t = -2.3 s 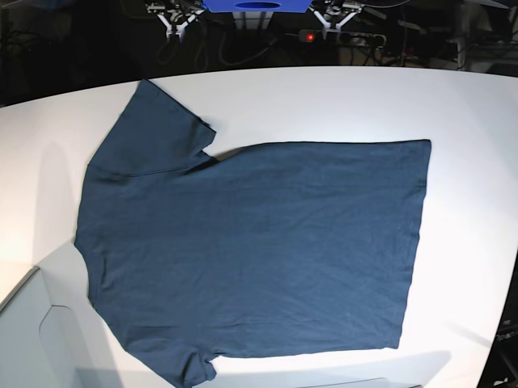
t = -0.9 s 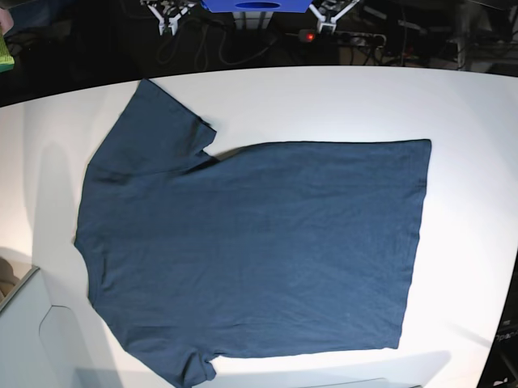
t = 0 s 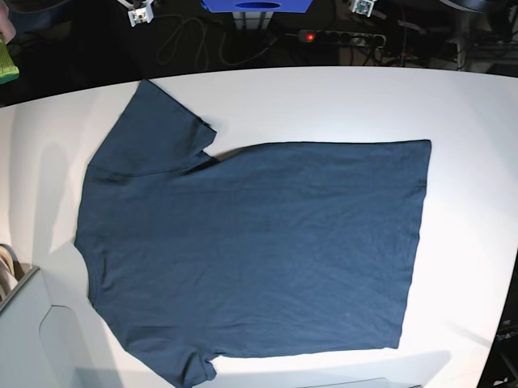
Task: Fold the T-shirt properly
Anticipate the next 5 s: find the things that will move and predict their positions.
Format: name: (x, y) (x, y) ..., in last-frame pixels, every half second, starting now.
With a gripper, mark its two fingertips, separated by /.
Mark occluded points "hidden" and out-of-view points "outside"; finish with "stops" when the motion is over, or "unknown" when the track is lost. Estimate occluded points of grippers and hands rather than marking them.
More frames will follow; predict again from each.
dark blue T-shirt: (241, 238) (241, 238) (241, 238) (241, 238) (241, 238) (241, 238) (241, 238) (242, 238) (243, 234) (244, 224) (246, 214)
robot's left gripper: (357, 6)/(353, 4) (387, 36)/(374, 32) (429, 94)/(415, 93) (463, 132)/(444, 138) (446, 143)/(429, 150) (439, 147)/(425, 153) (432, 149)/(430, 149) (431, 147)/(430, 148) (431, 145)/(430, 145) (429, 137)/(428, 138) (439, 110)/(438, 111)
robot's right gripper: (147, 11)/(146, 11) (134, 48)/(108, 53) (134, 87)/(107, 91) (133, 106)/(105, 110) (133, 106)/(105, 110) (133, 106)/(105, 110) (133, 114)/(105, 117) (138, 113)/(112, 115) (137, 116)/(136, 116) (118, 98)/(118, 98) (111, 88)/(110, 88)

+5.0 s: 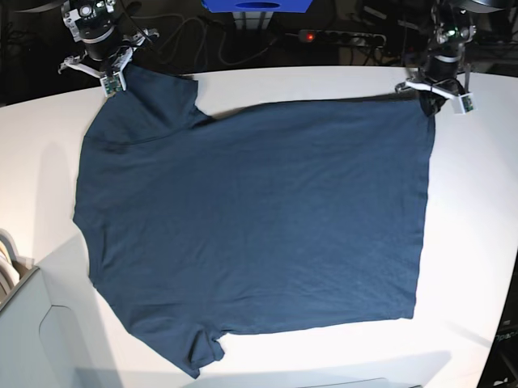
dark blue T-shirt: (246, 214) (247, 206) (247, 206) (247, 207) (248, 221) (251, 238) (254, 243) (256, 247) stops
robot's left gripper: (439, 110)/(438, 111) (438, 100)/(437, 100) (438, 99)/(437, 99) (441, 117)/(440, 117) (446, 153)/(445, 153) (451, 180)/(450, 180) (454, 198)/(453, 199) (449, 201)/(448, 201) (446, 196)/(445, 197) (451, 193)/(440, 201) (451, 180)/(431, 192)
robot's right gripper: (111, 88)/(110, 88) (118, 70)/(117, 70) (105, 74)/(104, 74) (100, 114)/(100, 114) (103, 177)/(102, 177) (111, 230)/(111, 230) (111, 257)/(110, 257) (110, 263)/(109, 263) (111, 266)/(110, 267) (121, 262)/(101, 265) (119, 241)/(96, 245)

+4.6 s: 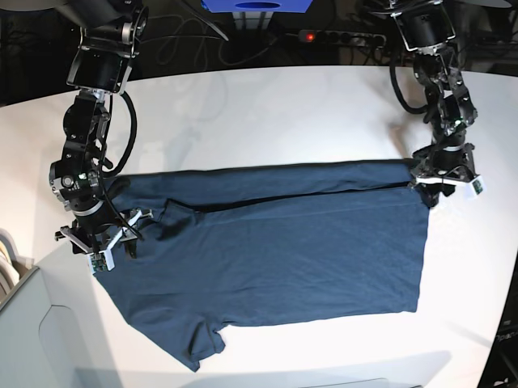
dark blue T-shirt: (256, 248) (256, 248) (256, 248) (256, 248) (256, 248) (256, 248) (254, 247) (250, 239) (248, 257) (245, 244) (241, 219)
robot's left gripper: (455, 196)/(439, 207) (448, 172)/(429, 185) (446, 167)/(427, 180) (451, 164)/(433, 178) (442, 167)/(437, 171) (440, 168)/(439, 168) (440, 168)/(439, 168) (440, 166)/(439, 166) (460, 206)/(459, 206) (453, 195)/(452, 196) (441, 153)/(440, 154)
robot's right gripper: (123, 262)/(99, 265) (120, 236)/(96, 240) (120, 227)/(97, 232) (118, 224)/(95, 229) (118, 221)/(95, 225) (95, 218)/(72, 220) (90, 195)/(69, 195) (81, 188)/(80, 188) (64, 246)/(62, 246) (64, 223)/(62, 224) (71, 167)/(69, 168)

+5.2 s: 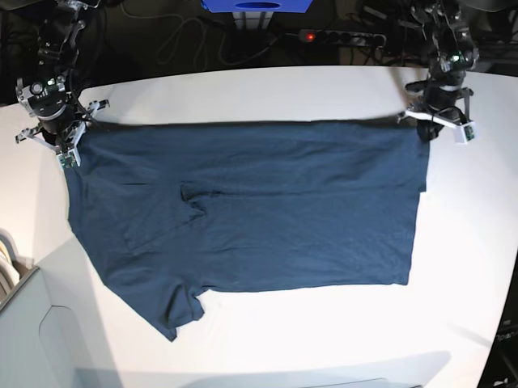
dark blue T-shirt: (240, 209) (241, 187) (240, 172) (239, 169) stops
robot's left gripper: (438, 141)/(437, 141) (443, 104)/(442, 105) (442, 91)/(441, 92) (441, 90)/(440, 90) (466, 94)/(449, 102) (490, 132)/(471, 145) (474, 211)/(456, 224) (437, 238)/(418, 247) (439, 234)/(420, 243) (419, 245)/(415, 247) (418, 244)/(417, 244)
robot's right gripper: (67, 153)/(66, 154) (63, 134)/(61, 134) (57, 121)/(56, 122) (58, 119)/(56, 120) (63, 129)/(35, 138) (53, 169)/(24, 176) (75, 199)/(47, 206) (76, 195)/(48, 202) (75, 204)/(47, 211) (98, 249)/(73, 257) (119, 284)/(95, 285)

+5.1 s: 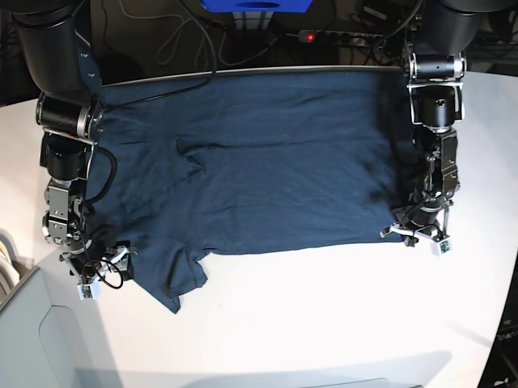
dark blue T-shirt: (239, 168) (239, 168) (239, 168) (241, 167) (243, 158) (240, 149) stops
robot's left gripper: (418, 242)/(418, 243) (418, 242)/(417, 243) (415, 240)/(415, 240) (413, 250)/(412, 250) (432, 229)/(431, 229) (425, 194)/(424, 194) (429, 189)/(417, 195) (429, 190)/(417, 196) (424, 189)/(423, 190) (431, 202)/(430, 202) (431, 200)/(430, 201)
robot's right gripper: (121, 280)/(97, 281) (132, 262)/(109, 267) (120, 265)/(119, 265) (91, 270)/(90, 270) (75, 230)/(74, 230) (81, 208)/(80, 208) (89, 217)/(59, 221) (88, 224)/(57, 229) (91, 253)/(61, 257) (112, 264)/(85, 265) (114, 252)/(87, 254)

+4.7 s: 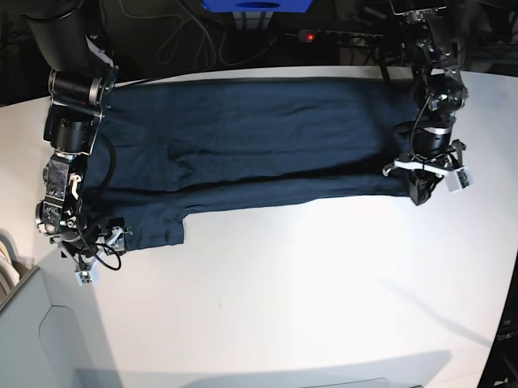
robot's left gripper: (431, 202)/(430, 203) (431, 200)/(430, 201) (431, 200)/(430, 201) (432, 202)/(431, 203) (431, 197)/(430, 197) (441, 194)/(440, 194) (436, 179)/(435, 179) (434, 174)/(433, 174) (430, 162)/(429, 163) (435, 157)/(424, 162) (441, 158)/(426, 164)
robot's right gripper: (113, 256)/(87, 257) (116, 239)/(89, 241) (101, 238)/(100, 238) (92, 241)/(90, 241) (95, 198)/(94, 199) (85, 175)/(84, 176) (88, 162)/(87, 162) (93, 152)/(92, 153) (94, 145)/(93, 146) (87, 142)/(53, 151) (114, 167)/(83, 178)

